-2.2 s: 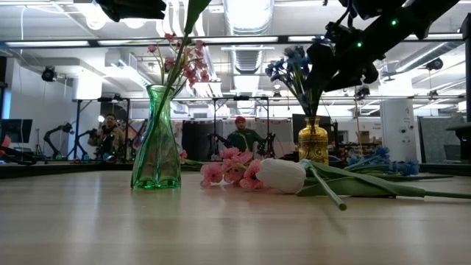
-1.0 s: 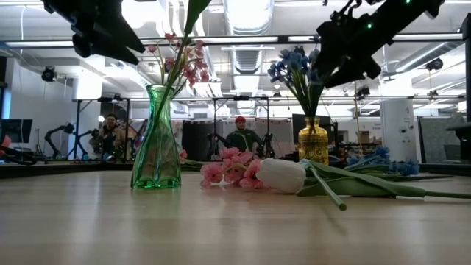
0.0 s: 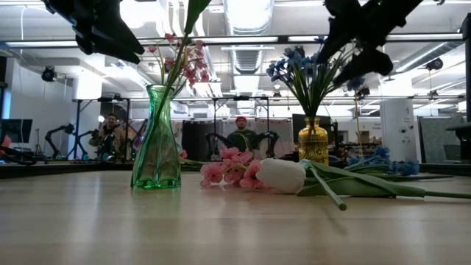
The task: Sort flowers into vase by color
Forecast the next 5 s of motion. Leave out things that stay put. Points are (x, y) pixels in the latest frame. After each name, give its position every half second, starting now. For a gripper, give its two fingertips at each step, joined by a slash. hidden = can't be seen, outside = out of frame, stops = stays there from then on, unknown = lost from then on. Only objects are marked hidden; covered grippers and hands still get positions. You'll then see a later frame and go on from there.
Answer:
robot's left gripper: (138, 61)/(142, 54) (138, 64)/(142, 57) (138, 64)/(142, 57) (140, 69)/(144, 63) (140, 72)/(145, 67) stops
robot's right gripper: (319, 64)/(335, 82) (323, 52)/(338, 69) (338, 56)/(354, 72) (379, 71)/(397, 84) (390, 79)/(408, 91) (411, 106)/(411, 113) (393, 136)/(381, 140) (363, 139)/(352, 140) (359, 152)/(348, 152) (364, 168)/(353, 164) (368, 174)/(357, 168)

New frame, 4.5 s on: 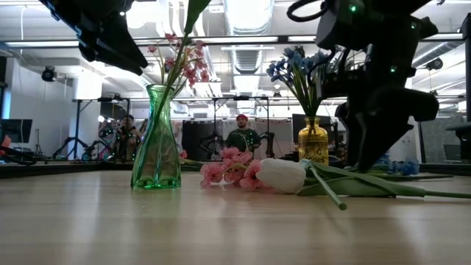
pink flower bunch: (280, 174) (280, 174) (280, 174) (277, 173) (271, 159) (269, 140) (284, 116) (286, 110) (297, 110) (312, 114) (315, 113)
light blue tulip: (318, 177) (318, 177) (318, 177) (319, 178) (314, 162) (313, 136) (328, 94) (331, 88) (331, 92) (330, 102) (328, 108)
robot's right gripper: (364, 168)/(353, 164) (368, 174)/(357, 168) (357, 175)/(348, 170) (360, 193)/(354, 188) (349, 177)/(349, 177) (333, 138)/(333, 138) (351, 101)/(351, 101) (351, 96)/(351, 96) (357, 86)/(357, 86) (386, 88)/(385, 88) (372, 81)/(371, 81)

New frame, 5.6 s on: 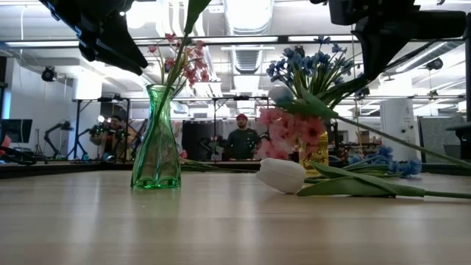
pink flower bunch: (318, 112) (303, 90) (279, 61) (276, 55) (274, 26) hidden hidden hidden hidden hidden hidden
light blue tulip: (325, 115) (312, 104) (293, 93) (332, 165) (339, 174) (342, 179) stops
robot's left gripper: (140, 72)/(145, 67) (140, 72)/(144, 67) (140, 72)/(144, 67) (140, 72)/(144, 67) (141, 72)/(145, 67) (144, 66)/(148, 61) (172, 3)/outside outside outside outside outside
robot's right gripper: (374, 76)/(373, 76) (353, 64)/(353, 64) (331, 53)/(331, 53) (334, 53)/(333, 53) (331, 39)/(331, 39) (320, 2)/(320, 2) outside outside outside outside outside

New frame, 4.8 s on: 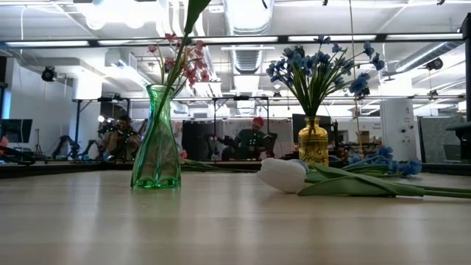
pink flower bunch: hidden hidden hidden hidden hidden hidden (160, 1) (161, 7) (164, 19) (166, 31) (165, 42)
robot's left gripper: outside outside outside outside (162, 15)/(162, 15) (167, 26)/(167, 26) (166, 35)/(166, 35) (169, 35)/(169, 35) (174, 46)/(174, 46) (174, 53)/(174, 53) (171, 62)/(171, 62)
robot's right gripper: outside outside outside outside outside outside/(278, 2) (298, 12)/(298, 21) (304, 7)/(301, 20) stops

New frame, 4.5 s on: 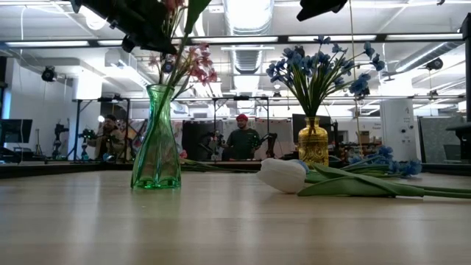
pink flower bunch: (166, 31) (165, 42) (163, 54) (162, 64) (161, 65) (161, 63) (162, 63) stops
robot's left gripper: (174, 53)/(174, 53) (171, 62)/(171, 62) (170, 74)/(170, 74) (167, 88)/(167, 88) (166, 88)/(167, 88) (163, 87)/(169, 86) (153, 83)/(160, 81) (144, 85)/(151, 81) (138, 87)/(142, 78) (129, 95)/(132, 85) (124, 95)/(127, 81)
robot's right gripper: (303, 6)/(300, 19) (303, 6)/(300, 19) (302, 6)/(300, 19) (300, 4)/(298, 17) (299, 2)/(297, 16) (299, 2)/(297, 16) (297, 0)/(296, 15) (301, 5)/(302, 21) (344, 29)/(349, 48) (373, 14)/(382, 34) (397, 63)/(402, 82)

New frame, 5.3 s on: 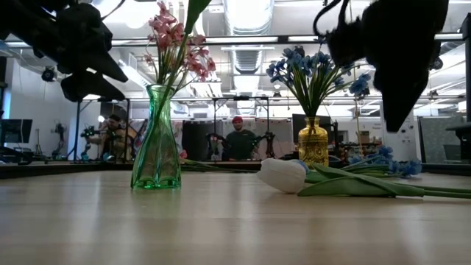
light blue tulip: (342, 179) (342, 179) (342, 179) (339, 172) (331, 56) hidden hidden hidden hidden hidden hidden
robot's left gripper: (122, 96)/(124, 82) (119, 103)/(122, 90) (119, 104)/(122, 91) (128, 91)/(130, 76) (146, 44)/(143, 27) outside outside outside outside outside outside
robot's right gripper: (395, 117)/(396, 128) (381, 170)/(379, 167) (369, 187)/(369, 184) (362, 177)/(362, 177) (335, 60)/(335, 61) outside outside outside outside outside outside

